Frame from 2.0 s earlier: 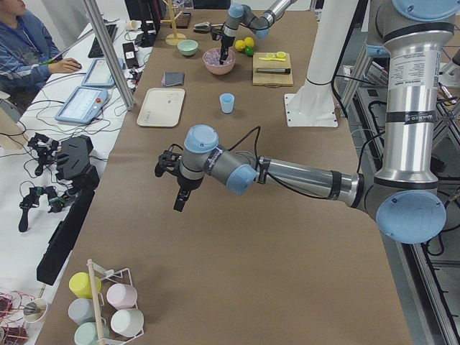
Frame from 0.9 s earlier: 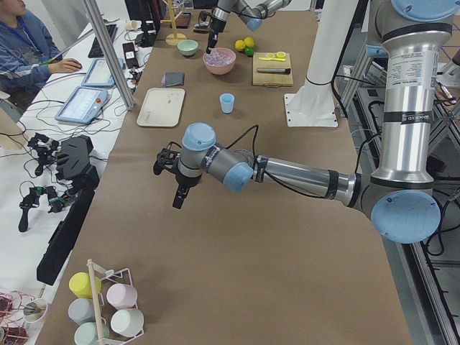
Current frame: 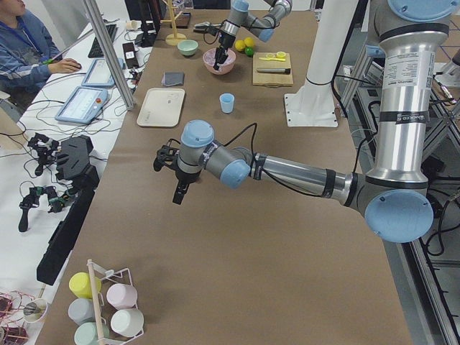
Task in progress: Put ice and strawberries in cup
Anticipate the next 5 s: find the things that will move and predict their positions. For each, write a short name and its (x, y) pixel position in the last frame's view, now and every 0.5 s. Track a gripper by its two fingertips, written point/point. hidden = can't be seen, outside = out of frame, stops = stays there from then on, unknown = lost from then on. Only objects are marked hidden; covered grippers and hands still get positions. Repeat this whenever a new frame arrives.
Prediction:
clear ice cube: (216, 69) (219, 80) (221, 88) (221, 93) hidden hidden hidden hidden hidden hidden hidden
robot's left gripper: (178, 202)/(187, 182) (179, 202)/(187, 182) (179, 203)/(188, 184) (179, 204)/(188, 184) (180, 204)/(188, 185) (179, 202)/(188, 182) (179, 194)/(189, 175) (180, 191)/(190, 173) (181, 170)/(191, 153) (181, 157)/(191, 142) (181, 163)/(190, 148)
robot's right gripper: (216, 73)/(215, 71) (221, 82)/(220, 80) (220, 90)/(218, 89) (220, 95)/(219, 93) (223, 96)/(221, 94) (227, 92)/(221, 86) (218, 73)/(212, 68) (209, 44)/(205, 41) (213, 24)/(211, 21) (220, 12)/(217, 9) (221, 10)/(219, 6)

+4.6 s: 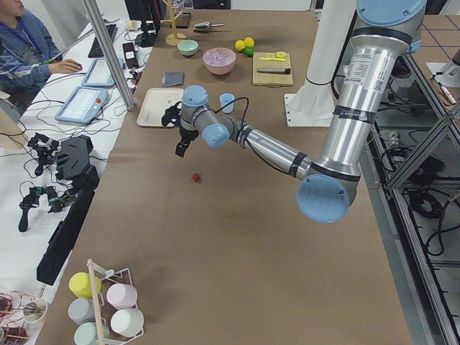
red strawberry: (195, 178) (195, 178) (195, 178) (195, 178) (195, 178) (195, 178) (195, 178) (195, 160) (194, 137) hidden hidden
robot's left gripper: (181, 157)/(191, 142) (180, 164)/(190, 150) (178, 176)/(186, 162) (183, 178)/(192, 164) (189, 180)/(197, 168) (190, 184)/(198, 172) (192, 181)/(196, 175) (190, 171)/(193, 166) (189, 144)/(192, 139) (204, 115)/(207, 110) (217, 101)/(220, 96)

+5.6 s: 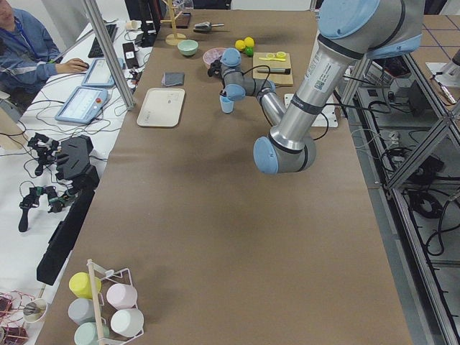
robot's left gripper: (227, 96)/(230, 91) (227, 95)/(230, 90) (221, 95)/(224, 91) (222, 96)/(225, 91) (221, 101)/(230, 88) (207, 112)/(216, 99) (192, 126)/(202, 112) (186, 142)/(197, 127) (183, 155)/(193, 138) (183, 166)/(193, 147) (183, 197)/(194, 178)

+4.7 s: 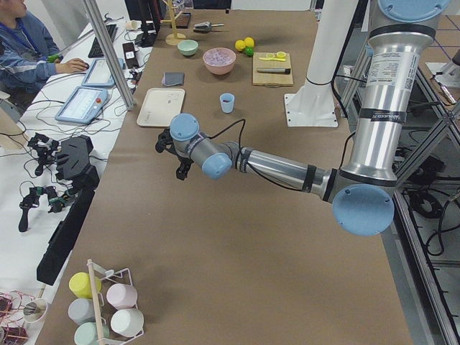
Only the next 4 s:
robot's left gripper: (185, 176)/(194, 158) (184, 210)/(195, 190) (192, 227)/(202, 206) (194, 233)/(204, 211) (194, 235)/(204, 212) (193, 236)/(202, 213) (190, 236)/(200, 213) stops

